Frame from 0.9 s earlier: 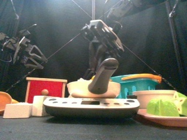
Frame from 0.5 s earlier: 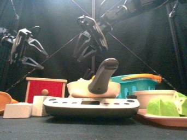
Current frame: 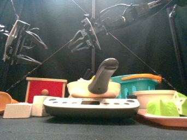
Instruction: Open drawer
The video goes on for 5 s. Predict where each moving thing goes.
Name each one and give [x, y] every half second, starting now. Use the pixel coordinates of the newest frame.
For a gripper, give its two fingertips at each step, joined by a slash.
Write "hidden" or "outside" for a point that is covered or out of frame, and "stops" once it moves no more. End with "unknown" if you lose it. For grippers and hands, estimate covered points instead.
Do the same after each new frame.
red wooden drawer with round knob: [45, 92] [45, 92] [45, 92] [45, 92] [45, 92] [45, 92] [45, 92] [46, 92] [46, 92] [43, 91] [38, 90]
robot's left gripper: [39, 67]/[47, 50] [36, 81]/[48, 66] [38, 87]/[50, 74] [37, 93]/[51, 81] [39, 95]/[53, 84] [41, 97]/[52, 89] [40, 97]/[53, 88] [42, 95]/[53, 87] [42, 95]/[52, 88] [36, 95]/[48, 87] [30, 91]/[41, 82]
robot's right gripper: [68, 41]/[73, 49] [65, 57]/[70, 61] [58, 69]/[58, 69] [54, 78]/[55, 78] [54, 79]/[54, 79] [54, 79]/[55, 80] stops

